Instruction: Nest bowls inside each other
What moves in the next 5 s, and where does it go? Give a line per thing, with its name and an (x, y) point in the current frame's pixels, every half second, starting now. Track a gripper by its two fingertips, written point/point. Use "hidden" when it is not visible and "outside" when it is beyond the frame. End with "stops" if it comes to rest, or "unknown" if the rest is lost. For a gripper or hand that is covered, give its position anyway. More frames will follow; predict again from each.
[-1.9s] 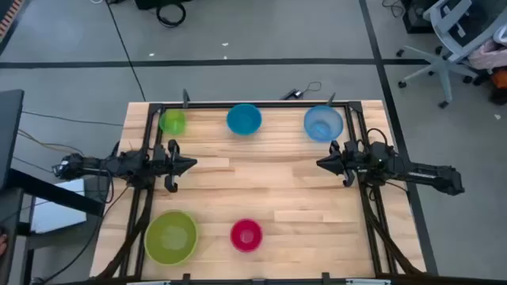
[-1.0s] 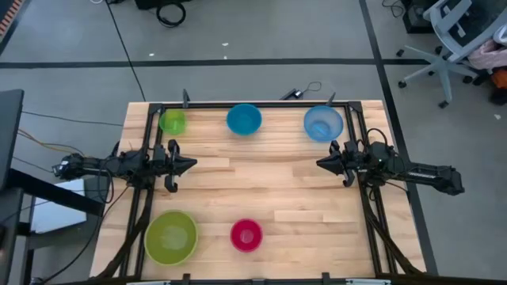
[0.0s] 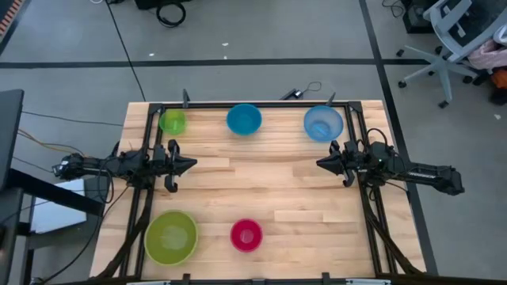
translucent blue bowl: (323, 123) (323, 123) (323, 123) (323, 123) (323, 123) (323, 123) (323, 123) (315, 126) (293, 131) (272, 136) (253, 140)
robot's left gripper: (197, 161)/(197, 162) (195, 158)/(195, 159) (182, 131)/(182, 131) (185, 131)/(185, 131) (198, 134)/(200, 136) (202, 131)/(208, 136) (205, 135)/(211, 140) (204, 137)/(211, 142) (210, 134)/(217, 138) (232, 129)/(237, 135) (226, 126)/(232, 131)
robot's right gripper: (317, 164)/(316, 162) (317, 164)/(316, 162) (317, 158)/(317, 156) (340, 116)/(340, 116) (329, 121)/(329, 121) (339, 116)/(339, 116) (343, 122)/(348, 123) (335, 129)/(344, 131) (314, 127)/(314, 127) (288, 127)/(288, 127) (263, 127)/(263, 127)

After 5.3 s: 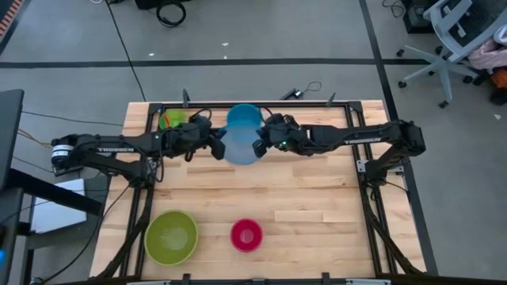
translucent blue bowl: (242, 143) (196, 190) (166, 230) (172, 239) (176, 241) stops
teal bowl: (244, 120) (244, 120) (244, 120) (244, 120) (243, 122) (241, 128) (238, 133) (234, 138) (233, 142) (201, 187) (175, 228)
robot's left gripper: (224, 130)/(225, 131) (188, 184)/(188, 184) (169, 218)/(169, 218) (166, 216)/(170, 223) (166, 197)/(171, 205) (178, 172)/(185, 177) (195, 144)/(202, 148) (210, 135)/(217, 140) (224, 133)/(227, 136) (203, 169)/(203, 170) (168, 220)/(168, 222)
robot's right gripper: (257, 131)/(260, 128) (264, 119)/(270, 114) (259, 133)/(266, 127) (249, 136)/(256, 133) (257, 122)/(265, 122) (256, 120)/(260, 120) (251, 126)/(251, 126) (245, 131)/(245, 131) (246, 135)/(246, 134) (255, 124)/(259, 120) (266, 123)/(271, 119)

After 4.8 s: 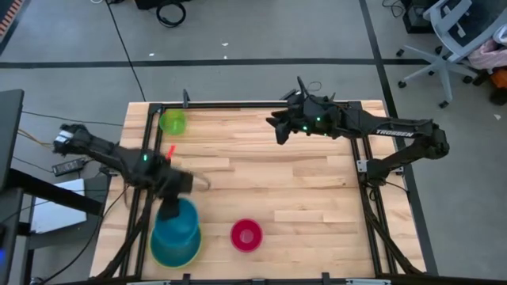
teal bowl: (176, 222) (173, 237) stops
small translucent green bowl: (172, 122) (172, 122) (172, 122) (172, 122) (172, 122) (176, 127) (186, 138) (197, 150) (192, 186) (176, 231) (176, 235)
robot's left gripper: (177, 209)/(177, 210) (169, 218)/(170, 226) (173, 206)/(176, 218) (183, 183)/(189, 190) (180, 128)/(188, 133) (180, 125)/(186, 129) (183, 129)/(183, 130) (199, 144)/(199, 144) (180, 197)/(179, 197) (162, 241)/(162, 241) (166, 244)/(161, 253)
robot's right gripper: (267, 119)/(272, 114) (259, 132)/(264, 128) (260, 127)/(265, 123) (262, 127)/(266, 122) (267, 135)/(272, 130) (267, 138)/(272, 133) (267, 138)/(272, 135) (254, 132)/(259, 130) (239, 146)/(244, 144) (244, 143)/(249, 141) (245, 172)/(248, 169)

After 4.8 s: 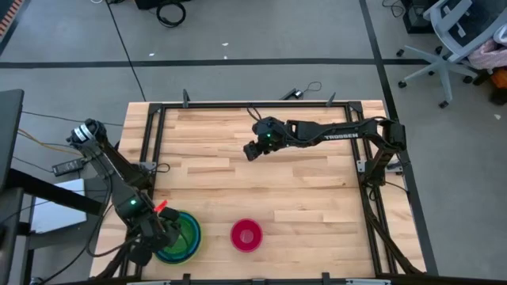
small pink bowl: (246, 235) (246, 235) (247, 235) (245, 225) (240, 189) (237, 154) (240, 142) (217, 170) (194, 197) (171, 225) (175, 239)
robot's left gripper: (165, 246)/(162, 250) (176, 214)/(174, 225) (207, 179)/(210, 188) (209, 171)/(212, 179) (213, 159)/(217, 166) (222, 138)/(227, 144) (221, 134)/(226, 140) (225, 135)/(231, 141) (215, 153)/(215, 154) (178, 213)/(178, 213) (179, 224)/(178, 229)
robot's right gripper: (243, 151)/(248, 149) (248, 195)/(249, 188) (248, 222)/(248, 215) (252, 228)/(253, 222) (242, 172)/(243, 172) (246, 142)/(247, 142) (250, 133)/(251, 132) (245, 134)/(246, 134) (238, 145)/(242, 141) (257, 129)/(263, 124) (259, 135)/(265, 130)

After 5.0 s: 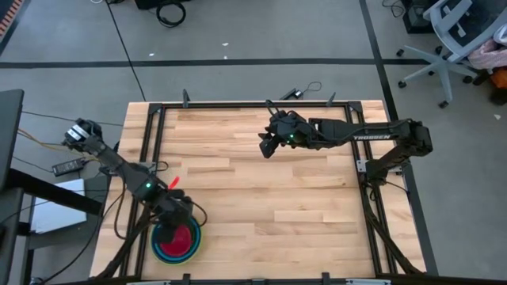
robot's left gripper: (179, 224)/(178, 229) (183, 208)/(181, 219) (210, 155)/(210, 162) (212, 161)/(212, 162) (202, 162)/(202, 162) (194, 154)/(194, 154) (190, 156)/(190, 156) (196, 156)/(196, 156) (198, 161)/(198, 161) stops
robot's right gripper: (259, 135)/(265, 130) (260, 135)/(266, 130) (288, 131)/(288, 131) (298, 162)/(298, 162) (313, 162)/(313, 162) (317, 161)/(317, 161) stops

